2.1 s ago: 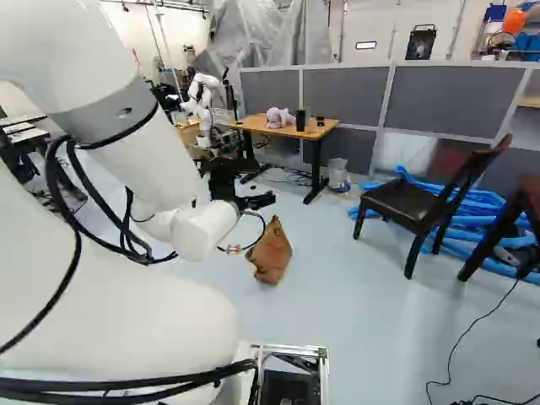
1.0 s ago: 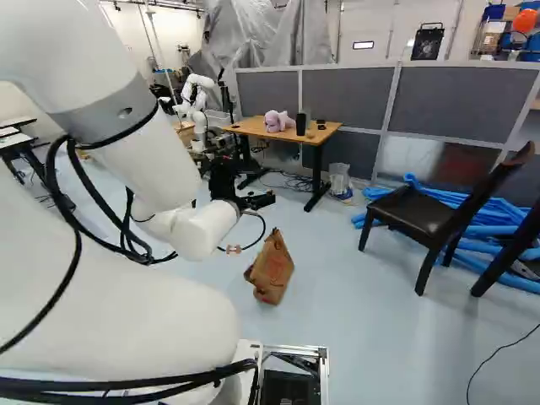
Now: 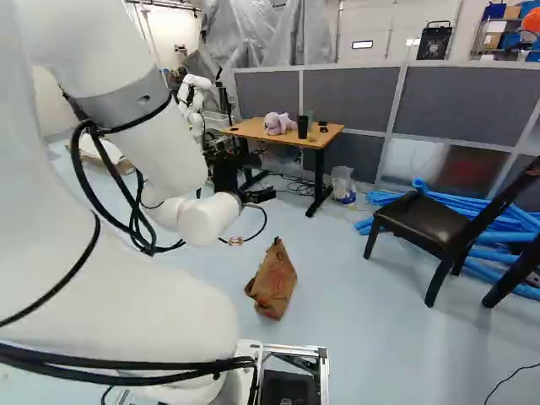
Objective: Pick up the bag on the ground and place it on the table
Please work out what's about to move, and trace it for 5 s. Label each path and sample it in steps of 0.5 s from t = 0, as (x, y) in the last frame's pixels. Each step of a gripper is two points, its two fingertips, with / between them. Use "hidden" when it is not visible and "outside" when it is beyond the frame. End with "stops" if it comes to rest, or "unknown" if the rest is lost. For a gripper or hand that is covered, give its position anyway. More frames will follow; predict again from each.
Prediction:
black two-finger gripper: (276, 192)/(199, 186) (277, 190)/(206, 182) (278, 195)/(213, 186) (281, 205)/(219, 194) (280, 211)/(223, 200) (279, 215)/(225, 205) (278, 220)/(227, 211) (279, 226)/(229, 217) (279, 231)/(231, 223) (280, 236)/(234, 228) (280, 241)/(236, 234)

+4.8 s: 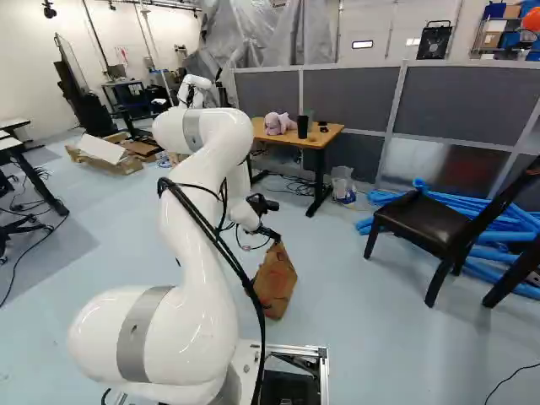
brown paper bag with red print: (273, 281) (273, 281) (273, 281) (273, 281) (273, 281) (273, 281) (273, 281) (270, 280) (267, 278) (266, 274) (265, 269)
black two-finger gripper: (280, 239)/(235, 232) (280, 244)/(237, 238) (280, 249)/(240, 243) (281, 253)/(242, 248) (282, 257)/(244, 253) (282, 262)/(246, 258) (283, 267)/(248, 263) (273, 271)/(258, 269) (267, 270)/(263, 269) (267, 264)/(264, 264) (268, 259)/(265, 258)

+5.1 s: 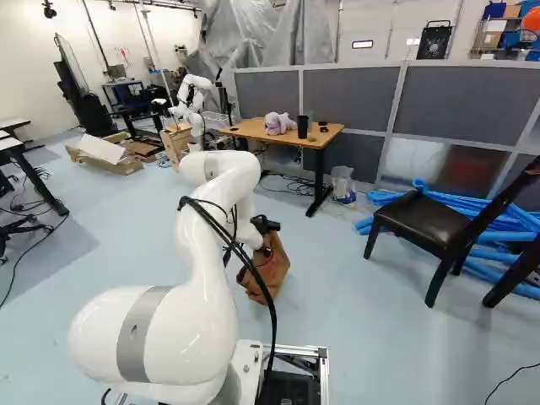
brown paper bag with red print: (265, 268) (264, 264) (264, 260) (263, 256) (263, 250) (262, 245) (260, 240) (259, 236) (257, 233) (255, 230) (255, 228)
black two-finger gripper: (268, 257)/(265, 256) (268, 252)/(265, 251) (268, 248)/(265, 247) (268, 243)/(265, 242) (268, 238)/(265, 237) (267, 233)/(264, 232) (266, 228)/(263, 227) (265, 223)/(261, 223) (263, 218)/(259, 218) (262, 214)/(258, 214) (262, 211)/(259, 211)

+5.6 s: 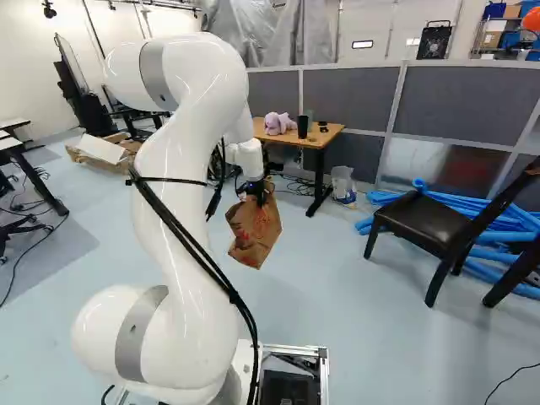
brown paper bag with red print: (255, 226) (258, 225) (261, 223) (264, 220) (266, 217) (267, 211) (267, 201) (266, 192) (266, 182) (264, 172) (263, 163)
black two-finger gripper: (262, 207)/(259, 207) (266, 204)/(263, 204) (269, 201)/(266, 201) (271, 196)/(268, 196) (273, 192)/(269, 192) (274, 185)/(270, 185) (274, 176)/(269, 176) (273, 166)/(269, 166) (273, 157)/(268, 157) (272, 147)/(268, 147) (271, 138)/(267, 138)

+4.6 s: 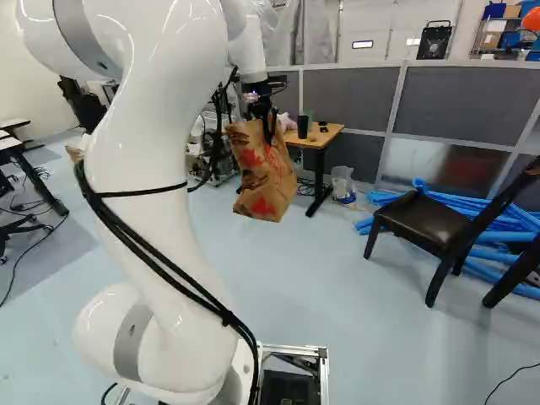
brown paper bag with red print: (264, 170) (263, 161) stops
black two-finger gripper: (272, 145)/(267, 145) (271, 136)/(267, 136) stops

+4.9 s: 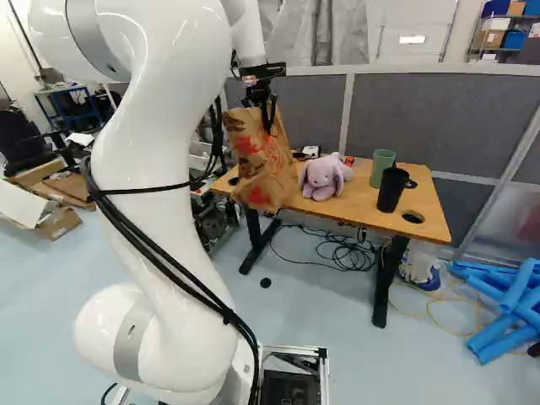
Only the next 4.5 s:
brown paper bag with red print: (262, 159) (262, 159) (262, 159) (262, 159) (261, 159) (257, 161) (254, 164) (255, 168) stops
black two-finger gripper: (271, 134)/(267, 134) (271, 134)/(267, 134) (271, 134)/(267, 134) (271, 134)/(267, 134) (270, 134)/(265, 134) (265, 137)/(261, 137) (263, 141)/(255, 142) (266, 143)/(250, 144) (271, 141)/(244, 144) (275, 133)/(237, 137)

